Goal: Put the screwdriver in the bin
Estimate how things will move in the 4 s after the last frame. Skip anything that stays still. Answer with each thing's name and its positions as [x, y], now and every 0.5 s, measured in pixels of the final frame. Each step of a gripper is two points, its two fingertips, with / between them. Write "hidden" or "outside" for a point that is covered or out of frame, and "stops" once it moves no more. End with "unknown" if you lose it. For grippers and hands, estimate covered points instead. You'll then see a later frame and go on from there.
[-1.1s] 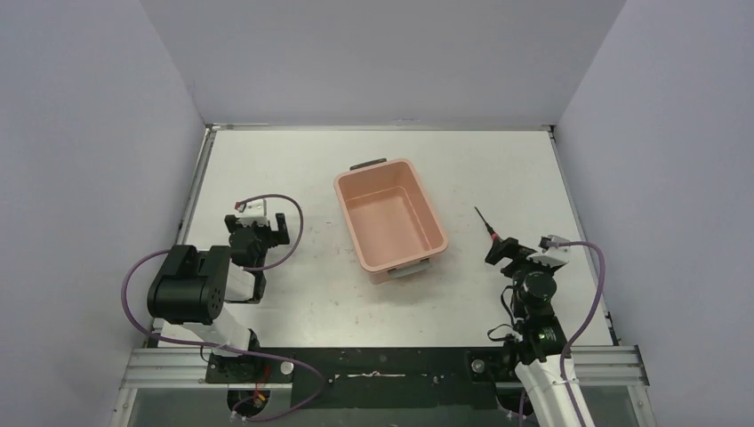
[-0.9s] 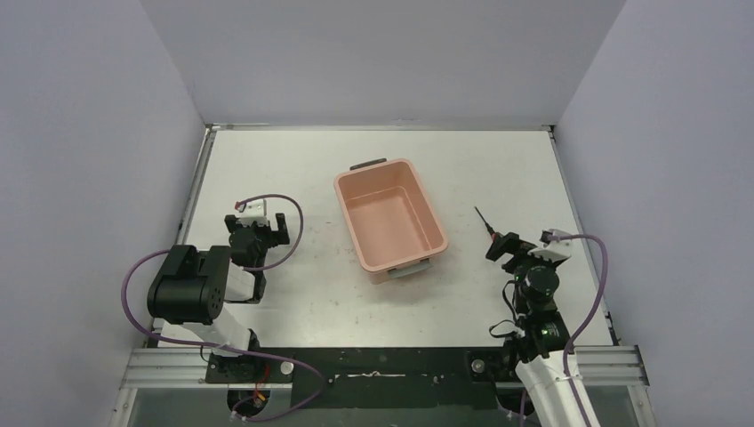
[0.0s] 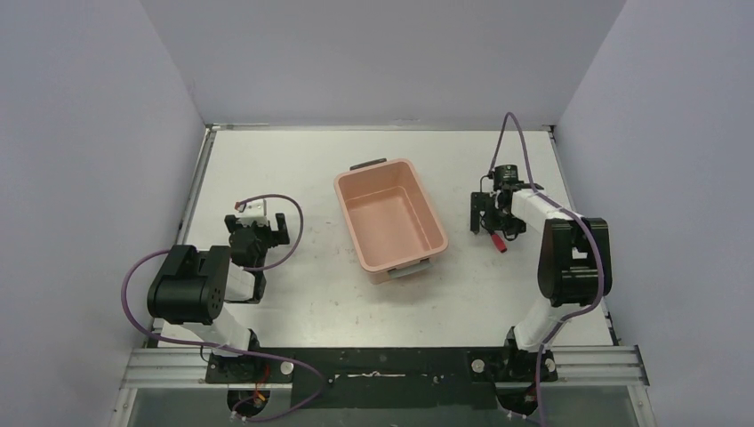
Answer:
red-handled screwdriver: [490, 229] [491, 223] [463, 171] [383, 190] [389, 235] stops
right gripper: [475, 230]/[516, 230] [488, 231]/[497, 232] [459, 189]/[469, 190] [385, 209]/[396, 208] [388, 246]/[403, 242] [377, 234]/[422, 225] [410, 225]/[458, 223] [460, 240]/[508, 245] [491, 249]/[540, 259]

